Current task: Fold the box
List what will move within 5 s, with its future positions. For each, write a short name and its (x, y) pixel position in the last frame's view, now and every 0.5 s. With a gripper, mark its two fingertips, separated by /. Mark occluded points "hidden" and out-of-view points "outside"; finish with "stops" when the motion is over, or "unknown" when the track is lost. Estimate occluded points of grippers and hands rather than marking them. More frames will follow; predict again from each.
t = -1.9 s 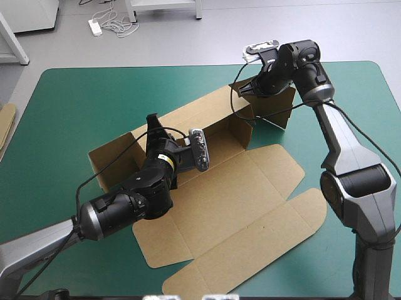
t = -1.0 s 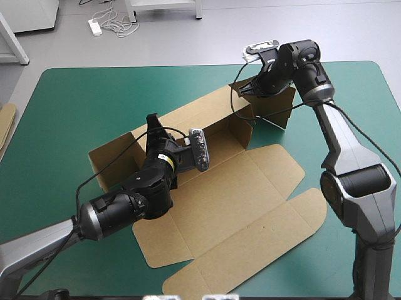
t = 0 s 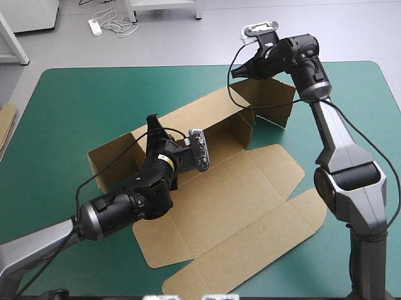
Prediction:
right gripper: (248, 79)/(253, 77) (249, 82)/(254, 81) (256, 94)/(260, 93) (260, 106)/(264, 105) (263, 119)/(267, 119) (262, 127)/(266, 127) (258, 128)/(262, 129) (245, 128)/(249, 131) (238, 130)/(241, 132) (237, 125)/(240, 128) (237, 123)/(246, 125)

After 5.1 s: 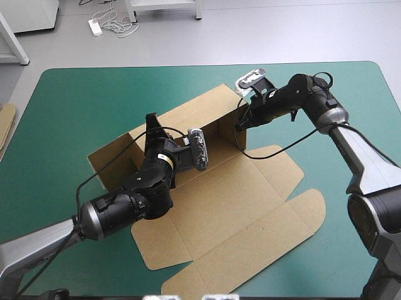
brown cardboard box: (207, 191) (203, 192) (199, 188) (199, 188) (213, 191) (218, 188) (221, 186) (221, 187) (222, 191) stops
left gripper: (165, 156)/(169, 163) (166, 152)/(172, 162) (161, 137)/(172, 154) (72, 101)/(89, 106) (38, 95)/(47, 99) (44, 94)/(52, 98) (50, 94)/(58, 97) (51, 93)/(58, 97) (53, 91)/(60, 94) (56, 89)/(64, 93) (56, 87)/(64, 91)
right gripper: (237, 122)/(247, 125) (237, 122)/(242, 124) (237, 121)/(242, 122) (237, 121)/(242, 122) (259, 124)/(264, 124) (262, 119)/(267, 118) (262, 116)/(271, 114) (260, 122)/(276, 118) (263, 133)/(278, 129) (263, 151)/(274, 148) (265, 146)/(270, 145)

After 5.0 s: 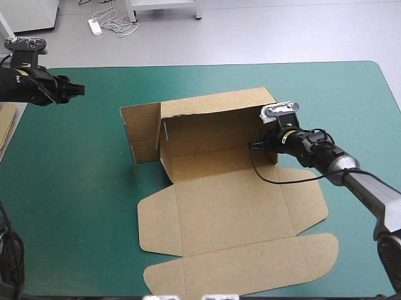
brown cardboard box: (223, 193) (222, 187) (223, 177) (223, 184) (221, 183) (221, 178) (222, 172) (222, 170) (222, 170) (232, 170) (227, 130)
right gripper: (264, 146)/(269, 145) (270, 135)/(275, 134) (274, 121)/(279, 120) (271, 125)/(276, 124) (270, 132)/(276, 130) (270, 124)/(280, 121) (270, 115)/(284, 111) (267, 111)/(283, 108) (264, 110)/(280, 108) (266, 107)/(272, 106) (278, 67)/(283, 66)

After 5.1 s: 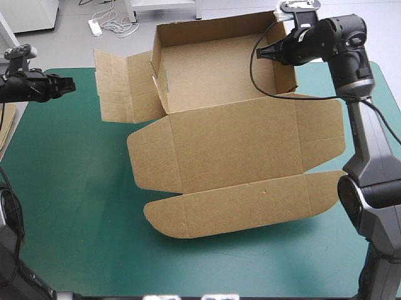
brown cardboard box: (227, 126) (227, 123) (227, 120) (227, 117) (231, 112) (239, 114) (241, 115) (239, 116) (235, 120) (224, 129) (203, 148)
left gripper: (58, 84)/(63, 87) (80, 74)/(83, 77) (102, 64)/(104, 67) (124, 54)/(124, 57) (135, 42)/(136, 45) (162, 48)/(162, 52) (164, 46)/(164, 50) (168, 50)/(168, 54) (173, 62)/(175, 64) (159, 76)/(165, 76) (143, 95)/(148, 95)
right gripper: (279, 62)/(284, 62) (281, 59)/(286, 59) (282, 56)/(287, 55) (283, 53)/(288, 52) (283, 51)/(288, 51) (286, 51)/(291, 51) (288, 52)/(293, 51) (286, 54)/(291, 53) (282, 58)/(287, 58) (272, 66)/(277, 65) (247, 84)/(252, 84)

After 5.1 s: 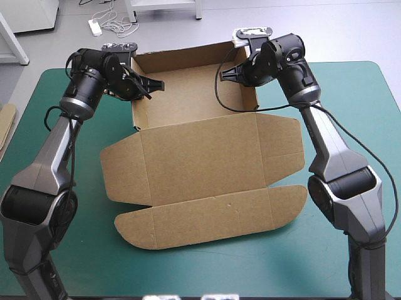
brown cardboard box: (201, 150) (201, 174) (200, 181) (200, 183) (200, 183) (199, 183) (199, 183) (205, 182) (234, 174) (263, 167) (283, 173)
left gripper: (142, 97)/(147, 97) (147, 118)/(151, 118) (149, 125)/(154, 125) (150, 127)/(158, 127) (148, 126)/(164, 126) (140, 109)/(159, 112) (111, 107)/(129, 111) (78, 121)/(96, 126) (71, 145)/(89, 150) (65, 169)/(83, 174) (68, 167)/(85, 172)
right gripper: (244, 86)/(249, 86) (244, 116)/(249, 116) (245, 124)/(250, 123) (243, 123)/(252, 122) (238, 117)/(254, 116) (239, 111)/(257, 109) (240, 115)/(258, 113) (245, 121)/(262, 120) (274, 114)/(285, 113) (303, 106)/(308, 106) (319, 116)/(331, 116)

